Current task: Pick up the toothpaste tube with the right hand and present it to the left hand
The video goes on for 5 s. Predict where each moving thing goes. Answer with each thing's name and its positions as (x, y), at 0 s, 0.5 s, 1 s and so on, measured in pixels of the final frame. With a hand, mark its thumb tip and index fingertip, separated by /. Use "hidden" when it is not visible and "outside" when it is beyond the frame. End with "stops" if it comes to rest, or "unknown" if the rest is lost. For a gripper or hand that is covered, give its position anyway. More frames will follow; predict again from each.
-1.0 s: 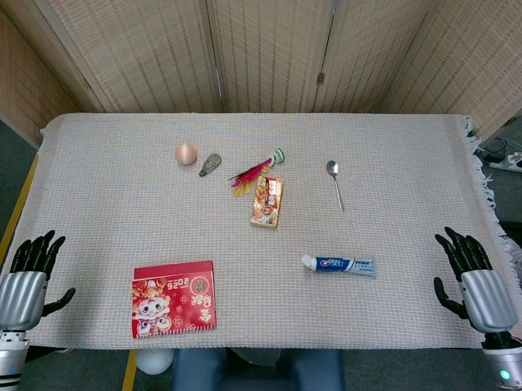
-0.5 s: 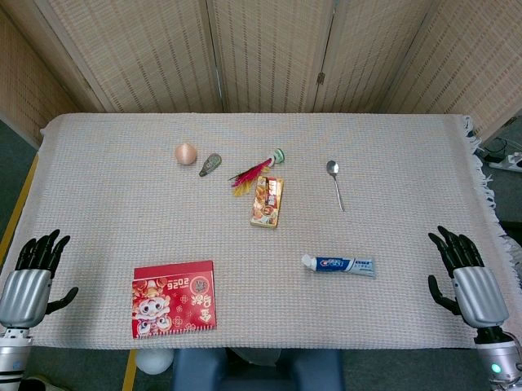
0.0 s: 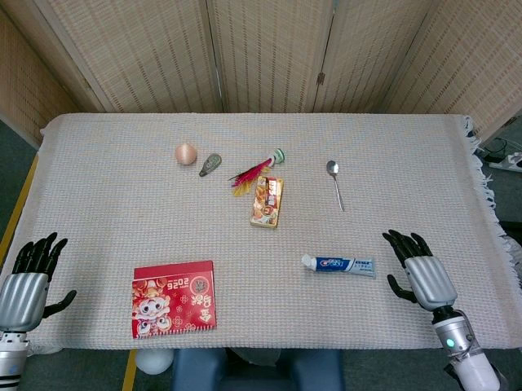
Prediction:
blue and white toothpaste tube: (339, 265) (339, 265) (339, 265) (339, 263) (323, 256) (298, 242) (274, 239) (258, 242) (255, 241) (252, 241) (251, 242)
left robot hand: (75, 292)/(66, 239) (73, 293)/(65, 242) (73, 294)/(65, 242) (73, 294)/(65, 242) (91, 280)/(90, 229) (136, 256)/(150, 222) (171, 253)/(195, 231) (185, 261)/(210, 240) (189, 267)/(213, 247) (188, 267)/(212, 246) (180, 264)/(196, 231)
right robot hand: (389, 276)/(383, 234) (349, 285)/(339, 245) (338, 276)/(330, 251) (333, 271)/(327, 253) (320, 262)/(313, 247) (297, 251)/(288, 236) (272, 247)/(260, 234) (255, 250)/(243, 237) (252, 249)/(240, 237) (248, 249)/(237, 236) (247, 250)/(237, 236)

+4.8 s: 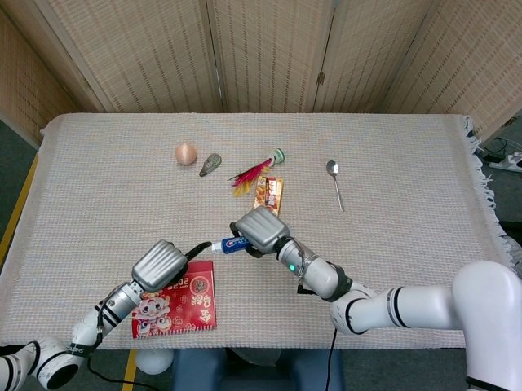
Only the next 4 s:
blue and white toothpaste tube: (250, 240) (251, 245) (229, 259) (211, 262) (202, 262) (204, 261) (224, 256) (259, 246) (268, 241)
left robot hand: (187, 266)/(210, 244) (170, 262)/(174, 211) (144, 235)/(154, 187) (168, 244)/(176, 193) (190, 250)/(195, 198) (201, 252)/(206, 201) (191, 251)/(193, 200) (171, 247)/(167, 197) (162, 244)/(155, 195)
right robot hand: (246, 248)/(236, 235) (248, 252)/(240, 238) (226, 265)/(220, 249) (208, 268)/(203, 251) (197, 269)/(193, 251) (197, 267)/(193, 249) (216, 261)/(212, 245) (253, 252)/(241, 231) (265, 248)/(245, 219)

